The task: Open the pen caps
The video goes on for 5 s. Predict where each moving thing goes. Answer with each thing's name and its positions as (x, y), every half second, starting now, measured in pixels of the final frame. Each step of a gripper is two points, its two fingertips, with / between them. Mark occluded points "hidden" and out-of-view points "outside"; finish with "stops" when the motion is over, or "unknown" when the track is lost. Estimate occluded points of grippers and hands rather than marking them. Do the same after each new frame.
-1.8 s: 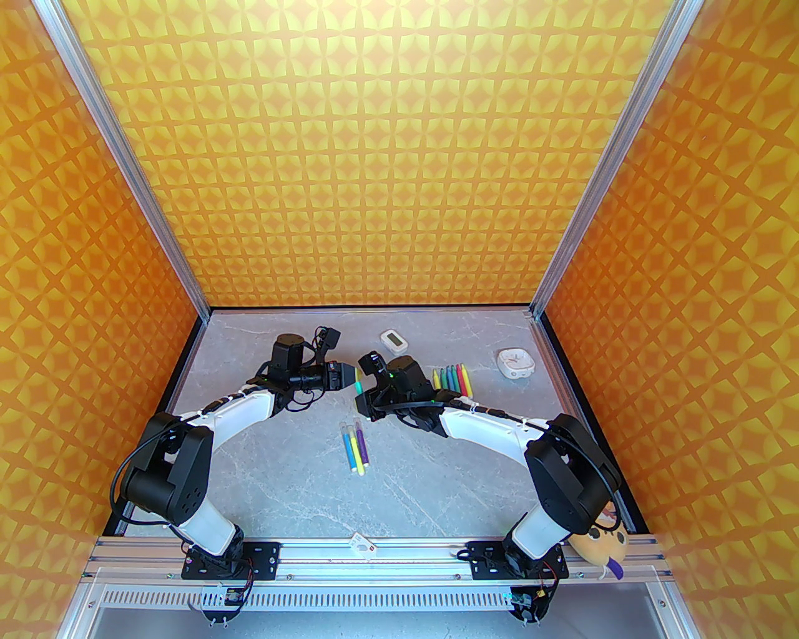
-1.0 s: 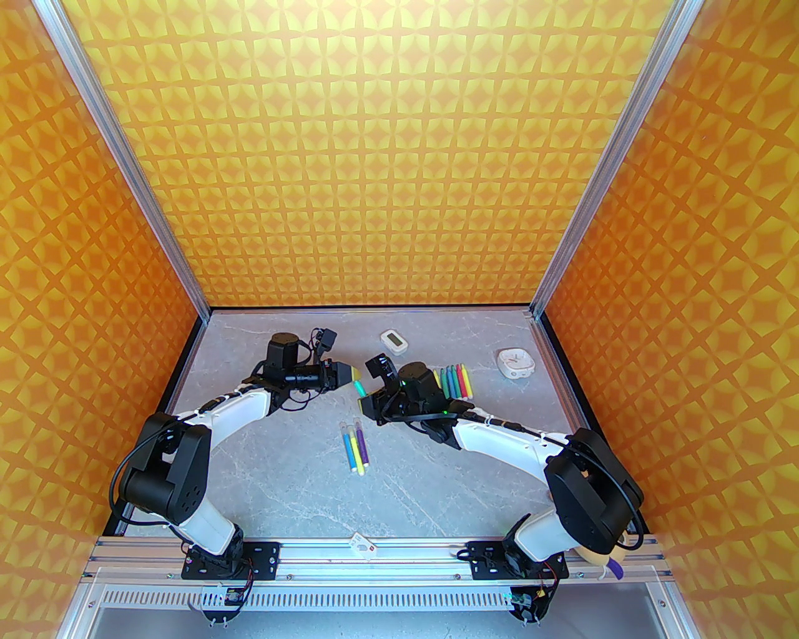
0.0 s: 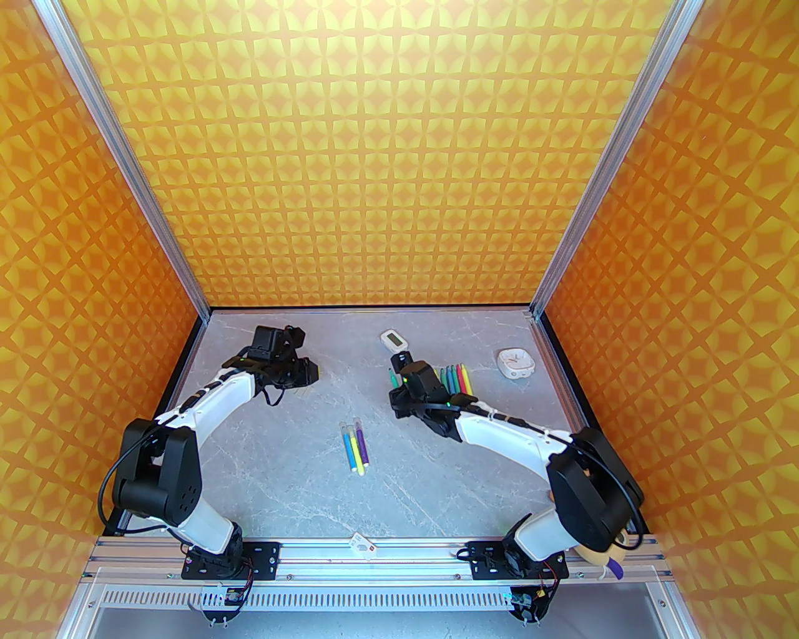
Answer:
green pen: (396, 387) hidden (416, 388) (423, 388) (429, 387) stops
left gripper: (317, 371)/(315, 374) (316, 386)/(314, 388) (316, 393)/(313, 394) (316, 396)/(312, 396) (316, 398)/(312, 398) (320, 396)/(311, 395) (315, 388)/(308, 390) (309, 378)/(304, 384) (303, 378)/(299, 386) (297, 381)/(293, 389) (298, 382)/(294, 391)
right gripper: (395, 396)/(398, 396) (404, 392)/(408, 392) (412, 391)/(416, 391) (421, 393)/(425, 393) (427, 392)/(432, 392) (429, 392)/(434, 392) (430, 391)/(435, 391) (431, 391)/(436, 391) (429, 391)/(437, 390) (427, 391)/(439, 388) (400, 409)/(413, 407)

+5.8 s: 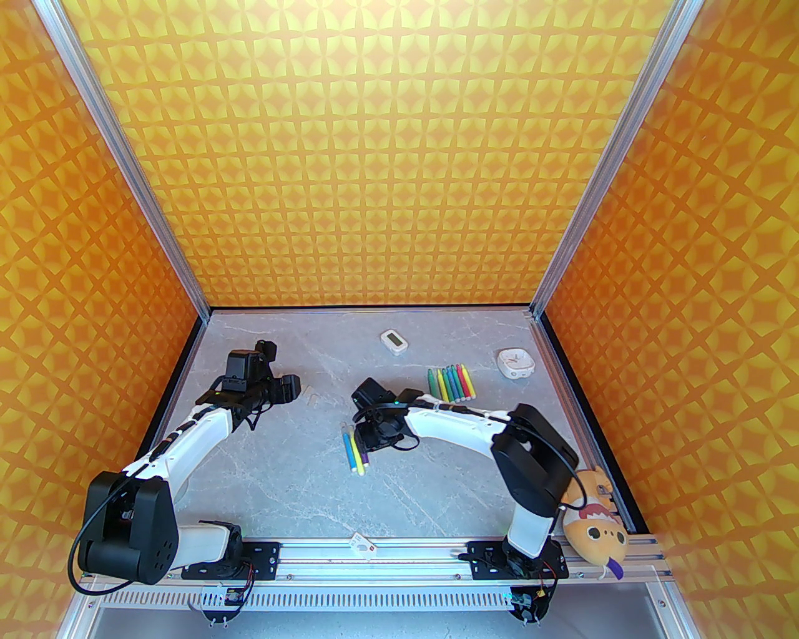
purple pen: (362, 443) (362, 443) (363, 443) (363, 443) (366, 439) (355, 419) (342, 403) (341, 402) (340, 401) stops
left gripper: (300, 384)/(296, 393) (300, 384)/(296, 393) (300, 384)/(297, 393) (301, 384)/(297, 393) (304, 385)/(300, 394) (316, 382)/(311, 391) (330, 379)/(325, 389) (332, 379)/(327, 389) (334, 378)/(330, 387) (335, 375)/(331, 383) (335, 373)/(333, 377)
right gripper: (357, 438)/(371, 437) (358, 441)/(370, 439) (359, 444)/(368, 442) (360, 447)/(367, 444) (364, 443)/(369, 441) (356, 426)/(360, 425) (346, 413)/(350, 413) (344, 412)/(348, 412) (343, 410)/(347, 410) (342, 407)/(345, 407) (340, 403)/(343, 404)

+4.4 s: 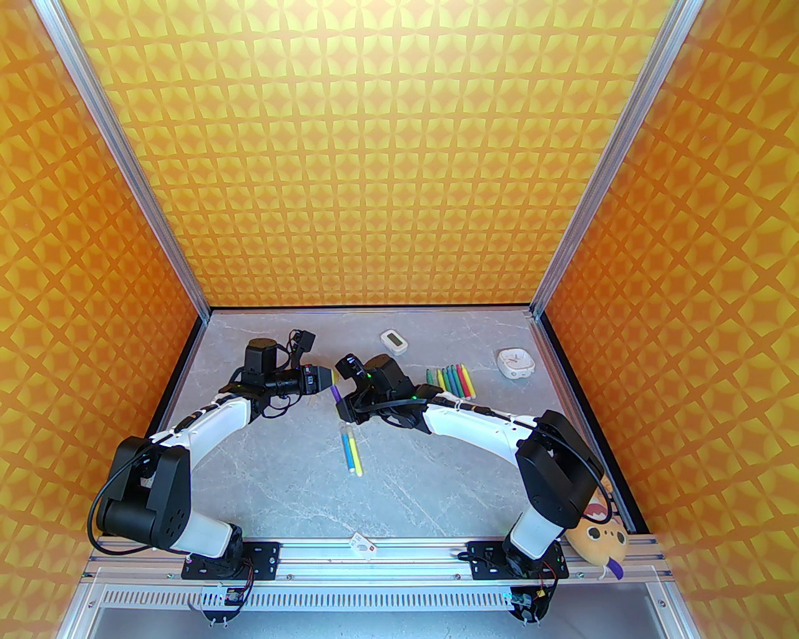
purple pen: (340, 399) (338, 396) (339, 397) (358, 393) (381, 387) (404, 382) (410, 385) (416, 387) (421, 389) stops
clear pen cap: (332, 381) (332, 377) (332, 376) hidden hidden hidden hidden hidden hidden hidden (321, 403)
left gripper: (335, 376)/(331, 384) (335, 373)/(333, 378) (335, 372)/(333, 376) (331, 372)/(329, 376) (326, 373)/(324, 376) (321, 373)/(318, 377) (322, 383)/(319, 385) (323, 392)/(319, 393) (324, 400)/(319, 400) (325, 401)/(318, 400) (330, 388)/(322, 392)
right gripper: (342, 408)/(346, 408) (340, 403)/(343, 404) (340, 403)/(343, 404) (356, 400)/(360, 401) (377, 396)/(381, 396) (398, 392)/(402, 392) (405, 392)/(410, 392) (412, 393)/(417, 392) (419, 393)/(424, 392) stops

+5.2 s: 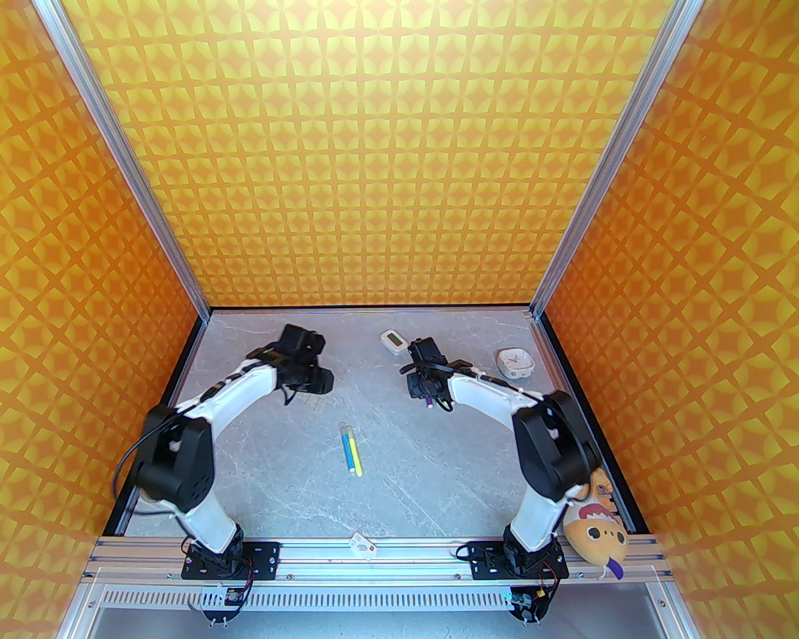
yellow pen: (355, 452) (355, 452) (355, 452) (355, 452) (359, 450) (363, 449) (367, 431) (368, 413) (361, 410) (356, 408) (354, 407)
clear pen cap: (351, 432) (351, 432) hidden hidden hidden hidden hidden (361, 394) (354, 393) stops
left gripper: (332, 379)/(326, 386) (305, 387)/(300, 394) (299, 388)/(295, 396) (294, 389)/(291, 397) (292, 389)/(290, 398) (292, 390)/(290, 399) (305, 391)/(302, 400) (324, 391)/(320, 400) (342, 390)/(336, 398) (356, 388)/(350, 397) (354, 386)/(350, 393)
right gripper: (413, 387)/(424, 386) (381, 416)/(391, 417) (368, 430)/(379, 430) (355, 445)/(367, 443) (355, 450)/(364, 447) (359, 449)/(365, 446) (364, 432)/(369, 431) (366, 414)/(371, 415) (360, 412)/(364, 412) (355, 409)/(358, 411) (353, 409)/(357, 411)

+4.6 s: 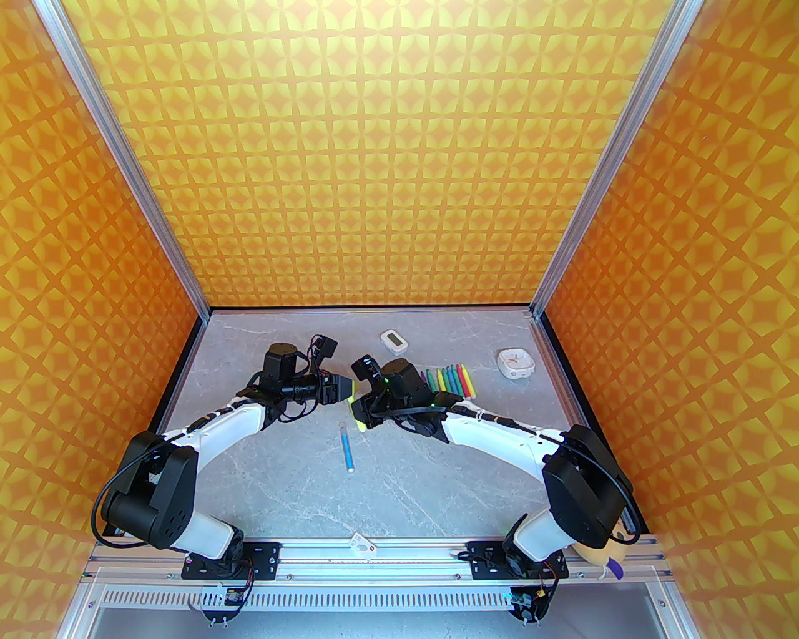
yellow pen: (356, 408) (354, 407) (354, 405) (358, 403) (366, 411) (384, 409) (403, 391) (410, 394) (418, 396) stops
clear pen cap: (348, 392) (348, 389) (349, 384) (351, 380) (346, 368) (335, 352) hidden hidden hidden hidden hidden
left gripper: (356, 388)/(350, 397) (353, 385)/(350, 392) (352, 381)/(350, 385) (354, 376)/(352, 380) (348, 366)/(347, 369) (333, 357)/(331, 361) (328, 372)/(325, 375) (329, 385)/(326, 387) (331, 398)/(327, 398) (331, 405)/(327, 405) (332, 405)/(327, 405)
right gripper: (355, 409)/(358, 411) (353, 409)/(357, 411) (353, 409)/(357, 410) (357, 409)/(360, 410) (365, 419)/(369, 420) (383, 419)/(387, 419) (400, 400)/(404, 400) (408, 400)/(412, 400) (416, 399)/(421, 399) stops

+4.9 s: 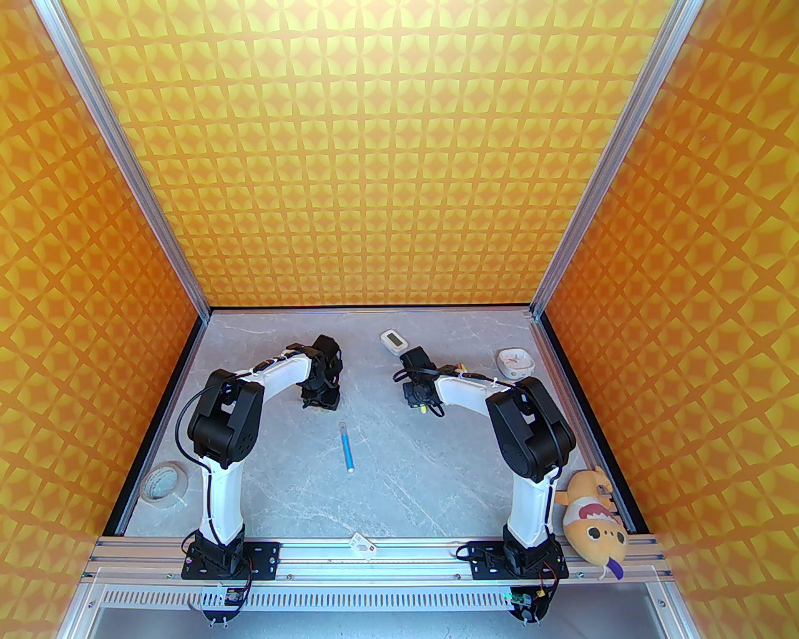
blue pen: (347, 448) (347, 448) (347, 448) (347, 448) (347, 448) (347, 448) (347, 448) (347, 448) (348, 448) (355, 441) (366, 425)
left gripper: (331, 406)/(327, 406) (334, 403)/(326, 402) (337, 392)/(328, 393) (319, 386)/(312, 392) (303, 388)/(299, 395) (298, 389)/(295, 396) (297, 387)/(293, 395) (295, 386)/(291, 394) (295, 386)/(291, 394) (295, 387)/(291, 394) (309, 387)/(305, 395)
right gripper: (417, 399)/(422, 398) (414, 399)/(425, 397) (411, 393)/(423, 391) (392, 401)/(402, 402) (367, 420)/(378, 421) (352, 433)/(363, 434) (342, 444)/(354, 443) (340, 451)/(353, 449) (344, 453)/(353, 449) (354, 445)/(359, 442) (365, 429)/(370, 427)

